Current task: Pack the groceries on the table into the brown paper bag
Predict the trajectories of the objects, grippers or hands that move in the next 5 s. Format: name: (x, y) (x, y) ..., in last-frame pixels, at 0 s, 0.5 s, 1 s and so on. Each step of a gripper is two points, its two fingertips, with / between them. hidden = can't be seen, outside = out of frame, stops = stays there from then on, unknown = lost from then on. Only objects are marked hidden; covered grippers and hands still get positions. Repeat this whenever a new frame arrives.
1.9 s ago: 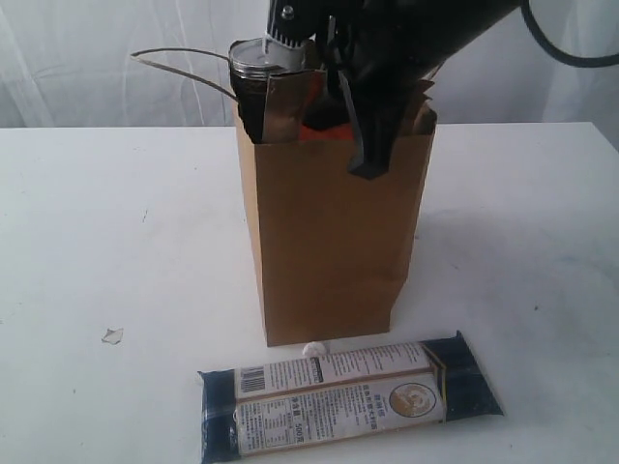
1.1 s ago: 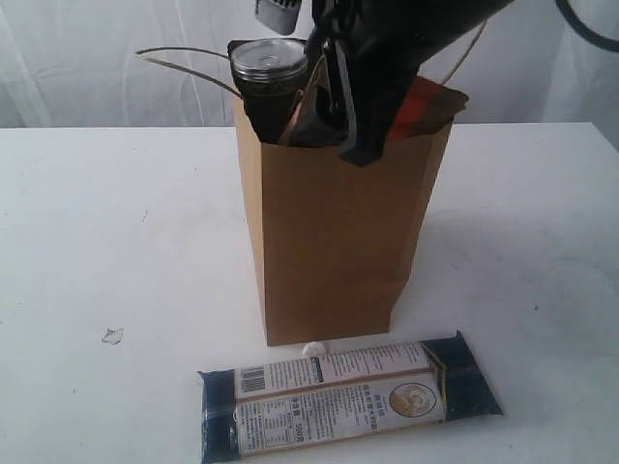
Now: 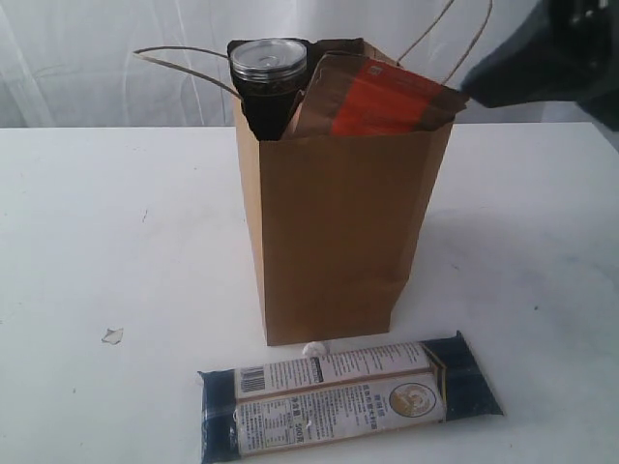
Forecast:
blue-ended spaghetti packet: (348, 397) (348, 397) (348, 397) (348, 397) (348, 397) (348, 398) (353, 389) (418, 424) (491, 418) (549, 402) (535, 345)
small white garlic clove: (314, 350) (314, 350) (314, 350) (314, 350) (314, 350) (314, 350) (322, 342) (324, 344) (346, 342) stops
robot's right gripper: (486, 86)/outside (566, 262)/(593, 150) (521, 459)/(506, 339) (454, 446)/(427, 345) (445, 432)/(422, 345) (442, 434)/(420, 352) (446, 445)/(449, 400) outside/(531, 452) outside/(617, 444) outside (581, 444)/(617, 433)

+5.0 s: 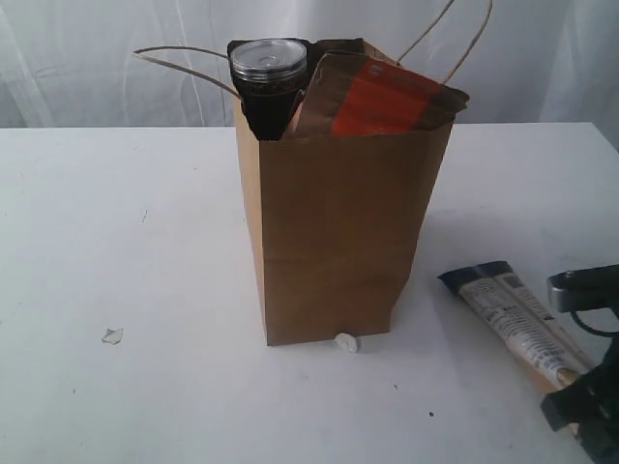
blue-ended spaghetti packet: (535, 345) (520, 350) (528, 358) (528, 358) (528, 358) (528, 358) (547, 375) (561, 323) (560, 263) (570, 124) (575, 34)
robot's right gripper: (581, 444)/(617, 433) (546, 456)/(593, 445) (509, 328)/(581, 312) (475, 300)/(542, 274) (456, 307)/(521, 277) (442, 307)/(506, 279) (460, 308)/(497, 296) (488, 226)/(525, 215) (519, 166)/(561, 154) (564, 23)/(612, 13) outside

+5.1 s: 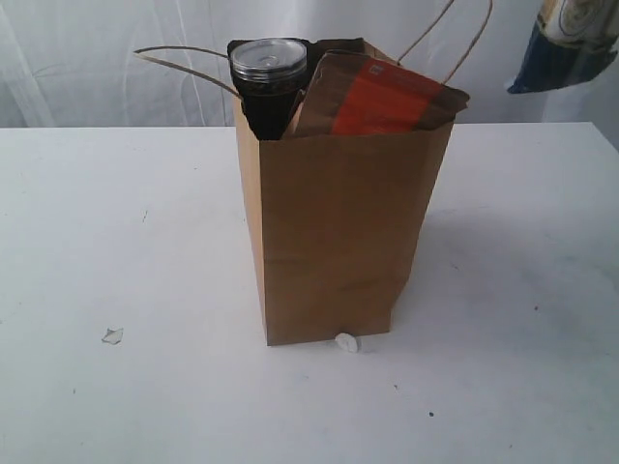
blue-ended spaghetti packet: (575, 19) (499, 11) (448, 10) (402, 10) (345, 11) (322, 22) (309, 34) (312, 50) (325, 41) (319, 52) (304, 64)
brown pouch with orange label: (365, 126) (365, 124) (366, 124) (367, 124) (367, 122) (368, 122) (369, 122) (371, 121) (371, 121) (376, 126) (375, 133)
dark jar with clear lid: (271, 97) (271, 97) (271, 97) (271, 97) (270, 97) (265, 97) (259, 97) stops
robot's right gripper: outside outside outside outside outside outside outside outside outside outside (261, 8)/outside

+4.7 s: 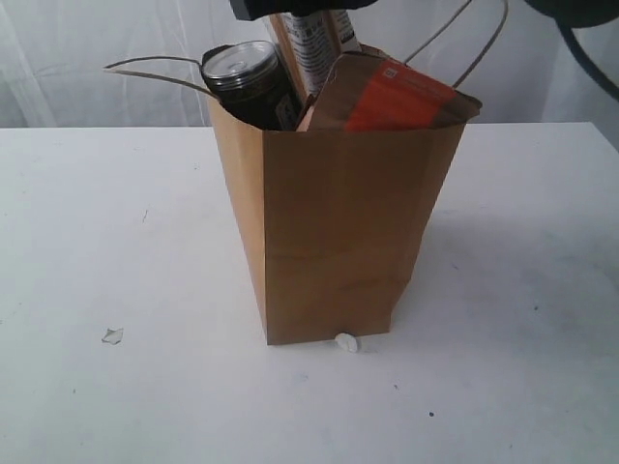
blue-ended spaghetti packet: (317, 56) (295, 69) (272, 81) (250, 94) stops
brown pouch with orange label: (377, 128) (373, 136) (369, 144) (366, 153) (366, 149) (366, 143) (366, 140) stops
robot's right gripper: outside (270, 10)/outside (297, 122)/(350, 96) (295, 122)/(349, 96) (295, 120)/(349, 94) (293, 97)/(349, 72) (292, 64)/(352, 40) outside (451, 5)/outside (468, 382)/(518, 335) (353, 384)/(398, 366)

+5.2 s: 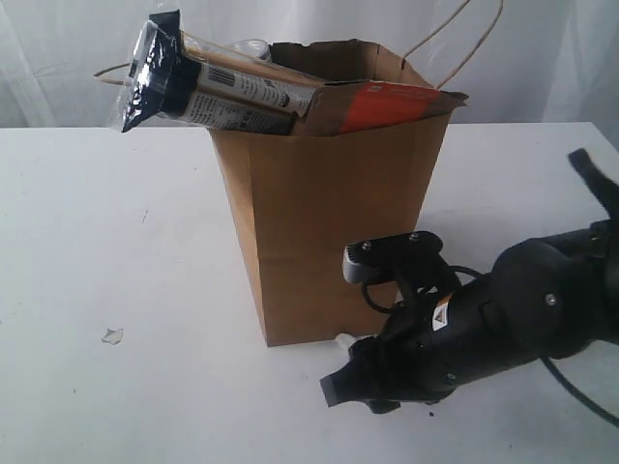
small white garlic clove: (346, 342) hidden hidden hidden hidden hidden (370, 315) (387, 254) (395, 129) hidden hidden
robot's right gripper: (346, 390)/(389, 373) (320, 362)/(360, 346) (325, 374)/(363, 356) (319, 359)/(356, 342) (327, 351)/(344, 343) (344, 361)/(349, 358) (363, 337)/(368, 334) (387, 263)/(392, 260) (394, 136)/(399, 133) outside (367, 32)/(371, 30)

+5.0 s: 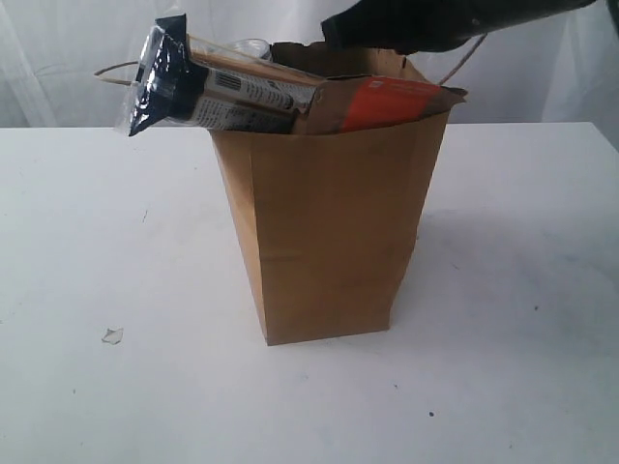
robot's right gripper: (367, 32)/(371, 30) (357, 66)/(362, 64) (353, 69)/(366, 65) (344, 61)/(386, 49) (445, 8)/(453, 6) (604, 81)/(605, 81) (544, 250)/(544, 250) (567, 368)/(567, 368) (587, 378)/(587, 378) (588, 379)/(588, 379) (592, 377)/(592, 377)

